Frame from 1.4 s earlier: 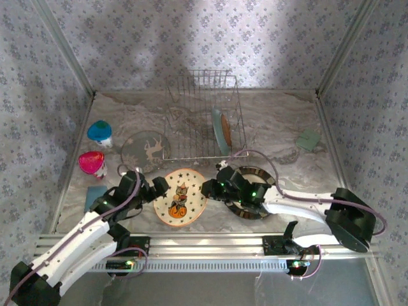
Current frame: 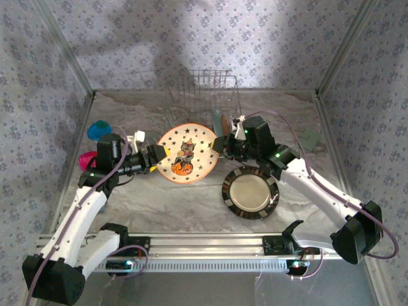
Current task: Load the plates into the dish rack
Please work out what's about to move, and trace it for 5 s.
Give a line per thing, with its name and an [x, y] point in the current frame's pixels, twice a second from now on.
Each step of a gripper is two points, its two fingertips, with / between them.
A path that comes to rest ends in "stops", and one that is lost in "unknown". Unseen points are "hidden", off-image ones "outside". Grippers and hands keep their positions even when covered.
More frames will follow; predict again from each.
cream plate with cat and stars: [187, 153] [188, 148] [188, 144] [189, 139] [190, 134] [193, 132] [196, 131] [199, 130] [202, 128] [203, 127] [200, 119]
robot's left gripper: [163, 160]/[169, 153] [166, 153]/[167, 151] [166, 149]/[166, 148] [167, 143]/[168, 143] [168, 136]/[168, 135] [172, 129]/[172, 128] [172, 131]/[173, 130] [170, 134]/[176, 128] [154, 128]/[167, 119] [138, 120]/[155, 111] [136, 124]/[153, 115]
robot's right gripper: [211, 145]/[212, 146] [212, 139]/[212, 140] [212, 136]/[212, 137] [208, 129]/[215, 136] [212, 124]/[221, 135] [217, 125]/[222, 132] [218, 127]/[218, 127] [220, 128]/[221, 128] [225, 123]/[226, 123] [221, 125]/[222, 125] [211, 114]/[213, 114]

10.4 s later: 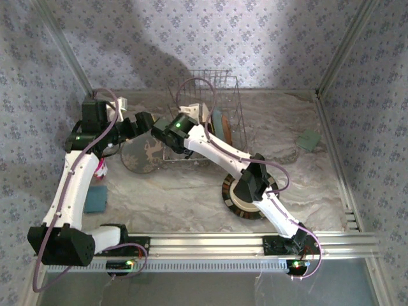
robot's left gripper: [137, 130]/[154, 121] [139, 132]/[156, 123] [140, 133]/[156, 124] [139, 132]/[156, 124] [138, 133]/[155, 125] [137, 136]/[154, 128] [134, 149]/[152, 141] [176, 181]/[195, 178] [199, 190]/[218, 186] [211, 192]/[230, 187] [215, 193]/[234, 188]
robot's right gripper: [208, 127]/[209, 127] [207, 132]/[208, 132] [205, 139]/[210, 138] [202, 138]/[210, 138] [198, 140]/[209, 139] [190, 139]/[212, 139] [216, 146]/[243, 148] [255, 177]/[277, 185] [266, 179]/[283, 195] [268, 181]/[284, 197] [266, 183]/[281, 197]

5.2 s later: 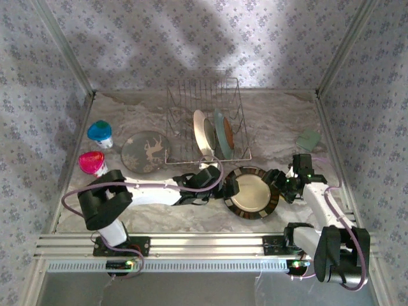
robot's right gripper: [265, 180]/[278, 193] [263, 182]/[276, 194] [264, 184]/[274, 192] [264, 185]/[271, 191] [269, 183]/[270, 184] [270, 181]/[270, 181] [269, 180]/[270, 181] [268, 182]/[269, 183] [266, 184]/[269, 187] [261, 184]/[270, 191] [262, 185]/[269, 191]

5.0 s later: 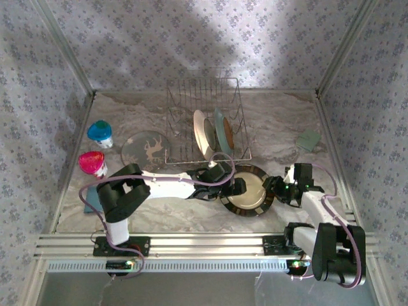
beige plate with dark striped rim: [247, 190] [244, 185] [245, 185] [247, 184] [247, 184] [248, 188] [247, 185] [247, 182] [229, 157] [207, 126] [193, 117]
robot's left gripper: [223, 192]/[243, 188] [220, 191]/[240, 187] [220, 191]/[240, 187] [221, 190]/[241, 186] [220, 189]/[240, 185] [220, 182]/[239, 177] [210, 176]/[228, 171] [176, 163]/[196, 157] [138, 138]/[157, 127] [132, 134]/[150, 122] [130, 135]/[148, 122]
robot's right gripper: [262, 185]/[268, 191] [265, 183]/[266, 183] [267, 182]/[268, 182] [271, 180]/[271, 181] [271, 180]/[271, 181] [272, 182]/[273, 183] [275, 180]/[275, 181] [274, 175]/[274, 175] [254, 140]/[255, 140] [218, 95]/[219, 95] [203, 100]/[204, 99]

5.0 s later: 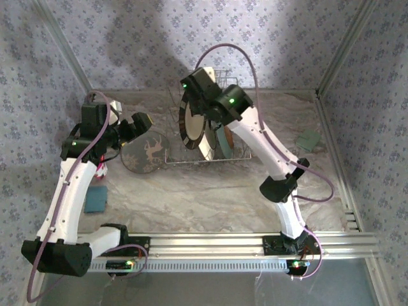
beige plate with dark striped rim: [193, 117] [187, 121] [187, 123] [192, 125] [196, 128] [199, 129] [199, 129] [196, 130] [191, 131] [187, 132] [187, 134]
robot's left gripper: [130, 135]/[148, 122] [131, 136]/[148, 124] [132, 139]/[150, 127] [134, 139]/[151, 127] [134, 139]/[151, 127] [136, 141]/[153, 130] [137, 141]/[153, 130] [137, 142]/[154, 131] [139, 145]/[156, 135] [139, 152]/[156, 142] [132, 162]/[150, 150]
robot's right gripper: [203, 99]/[204, 99] [184, 101]/[185, 101] [186, 104]/[187, 104] [192, 109]/[193, 109] [197, 114]/[198, 113] [201, 116]/[202, 116] [201, 116]/[202, 115] [198, 118]/[199, 118] [195, 118]/[195, 118] [188, 121]/[189, 121] [185, 126]/[186, 126]

